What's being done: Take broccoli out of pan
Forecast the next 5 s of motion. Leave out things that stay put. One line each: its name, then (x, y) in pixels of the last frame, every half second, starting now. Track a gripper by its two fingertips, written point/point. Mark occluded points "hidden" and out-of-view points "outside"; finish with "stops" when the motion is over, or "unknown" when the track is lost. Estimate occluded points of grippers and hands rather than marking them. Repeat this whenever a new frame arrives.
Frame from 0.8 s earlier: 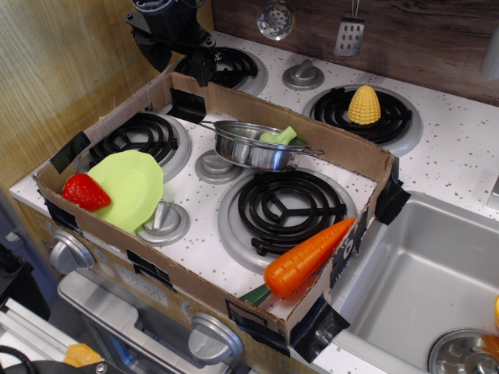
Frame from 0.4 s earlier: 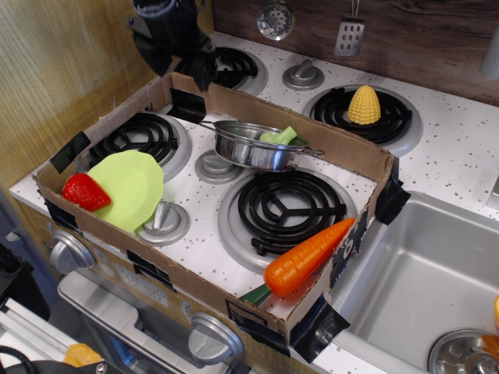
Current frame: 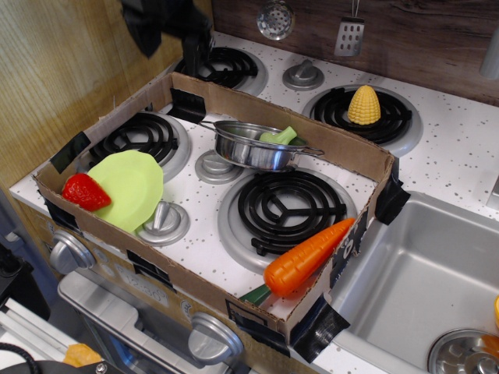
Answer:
green toy broccoli: (276, 141) (276, 141) (276, 141) (276, 141) (276, 141) (273, 138) (260, 123) (246, 107) (232, 92) (204, 113) (207, 178)
black robot gripper: (148, 57)/(192, 73) (181, 72)/(228, 88) (214, 87)/(265, 103) (224, 108)/(275, 121) (234, 129)/(285, 139) (240, 143)/(290, 151) (230, 128)/(276, 138) (219, 114)/(262, 125) (209, 99)/(248, 112) (177, 125)/(223, 136) (181, 194)/(230, 199)

